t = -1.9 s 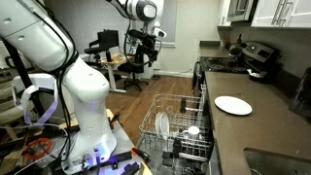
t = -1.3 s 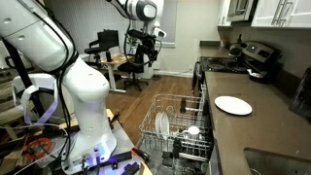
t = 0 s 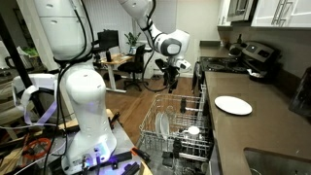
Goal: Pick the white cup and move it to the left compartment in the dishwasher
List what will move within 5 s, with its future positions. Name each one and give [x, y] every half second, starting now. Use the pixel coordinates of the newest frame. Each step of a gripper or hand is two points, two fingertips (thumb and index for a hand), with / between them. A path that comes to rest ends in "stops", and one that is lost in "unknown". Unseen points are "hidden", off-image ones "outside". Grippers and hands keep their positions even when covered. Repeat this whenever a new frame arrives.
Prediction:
gripper: [170, 93]/[165, 86] [168, 102]/[166, 95] [172, 104]/[170, 98] [174, 115]/[176, 110] [180, 124]/[182, 119] [182, 129]/[184, 123] [182, 131]/[185, 125] [187, 136]/[188, 129] [187, 135]/[189, 127] [188, 133]/[189, 127] [188, 132]/[189, 126]

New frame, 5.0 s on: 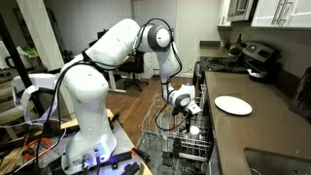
gripper: [188, 132]/[189, 126] [187, 131]/[188, 126] [186, 131]/[187, 127] [185, 132]/[186, 128] [185, 133]/[185, 131] [185, 134]/[185, 132] [186, 137]/[187, 133] stops

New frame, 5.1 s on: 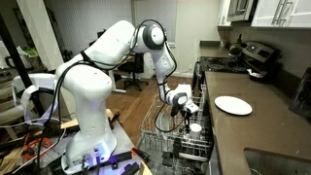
white cup: [195, 131] [195, 128] [195, 125] [195, 123] [197, 120] [199, 116] [199, 114] [199, 111] stops
gripper: [188, 132]/[188, 130] [187, 128]/[187, 126] [188, 124]/[188, 123] [188, 122]/[188, 121] [190, 119]/[190, 118] [192, 115]/[192, 113] [193, 111]/[192, 110] stops

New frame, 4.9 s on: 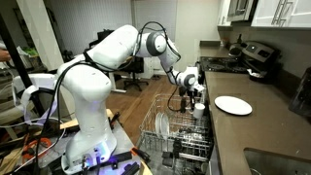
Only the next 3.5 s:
white cup: [198, 111] [198, 112] [197, 114] [197, 116] [197, 118] stops
human hand: [6, 52]/[10, 57] [7, 54]/[11, 59] [9, 57]/[12, 62] [10, 61]/[13, 65] [11, 63]/[14, 68] [8, 58]/[11, 61] [1, 46]/[4, 48] outside
gripper: [193, 110]/[192, 109] [192, 111]/[192, 110] [192, 113]/[192, 112] [192, 115]/[192, 114] [192, 117]/[192, 116] [192, 118]/[191, 116] [192, 114]/[191, 110] [192, 110]/[191, 106]

